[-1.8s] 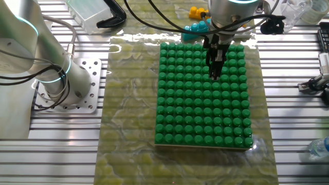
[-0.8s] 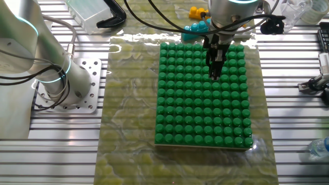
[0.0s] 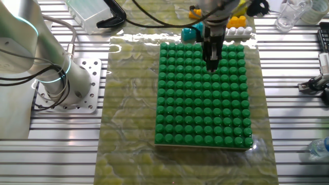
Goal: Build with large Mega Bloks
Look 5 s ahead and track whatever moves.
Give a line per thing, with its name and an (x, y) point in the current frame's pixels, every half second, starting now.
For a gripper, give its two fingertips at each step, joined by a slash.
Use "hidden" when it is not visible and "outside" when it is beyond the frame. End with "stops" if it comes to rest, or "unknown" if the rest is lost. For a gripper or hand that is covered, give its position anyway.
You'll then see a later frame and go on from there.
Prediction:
gripper: (208, 56)/(210, 72) (210, 63)/(210, 67) (209, 61)/(209, 61) (209, 59)/(209, 59) (210, 58)/(210, 58) (210, 58)/(210, 58) (210, 58)/(210, 58) (210, 57)/(210, 57) (210, 57)/(210, 57) (212, 55)/(212, 55) (216, 53)/(216, 53)

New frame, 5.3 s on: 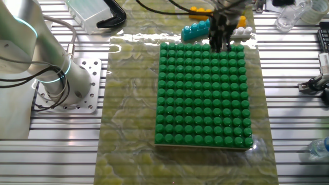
gripper: (212, 50)/(212, 50) (211, 42)/(211, 42) (210, 39)/(210, 39) (209, 39)/(209, 39) (208, 35)/(208, 35) (203, 25)/(203, 25) (202, 24)/(202, 24) (201, 24)/(201, 24) (196, 22)/(196, 23) (196, 21)/(198, 27) (195, 18)/(200, 33)

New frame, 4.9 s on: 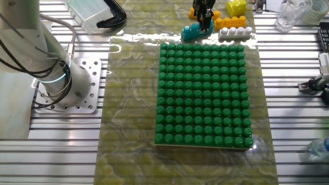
teal four-stud block: (197, 31) (197, 31) (197, 31) (197, 31) (197, 31) (197, 31) (197, 28) (198, 25) (200, 25) (200, 39) (200, 53)
gripper: (196, 18)/(200, 31) (196, 19)/(201, 34) (196, 23)/(199, 35) (196, 26)/(199, 35) (196, 27)/(198, 35) (196, 28)/(197, 34) (195, 25)/(196, 31) (198, 21)/(199, 27) (200, 24)/(201, 30) (202, 45)/(202, 51) (200, 50)/(200, 57)

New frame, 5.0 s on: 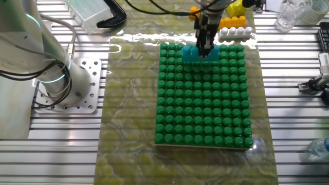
teal four-stud block: (200, 53) (200, 54) (200, 60) (200, 61) (200, 63) (198, 65) (195, 66) stops
gripper: (200, 50)/(200, 57) (199, 52)/(200, 58) (199, 57)/(200, 63) (199, 58)/(200, 65) (199, 60)/(200, 66) (196, 63)/(196, 69) stops

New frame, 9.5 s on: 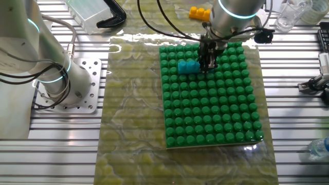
gripper: (199, 63)/(200, 70) (199, 63)/(200, 70) (199, 63)/(200, 70) (197, 56)/(200, 69) (198, 50)/(202, 68) (191, 56)/(192, 64) (188, 64)/(188, 64) (188, 66)/(188, 66) (187, 62)/(187, 62) (191, 54)/(191, 54) (192, 63)/(192, 63)

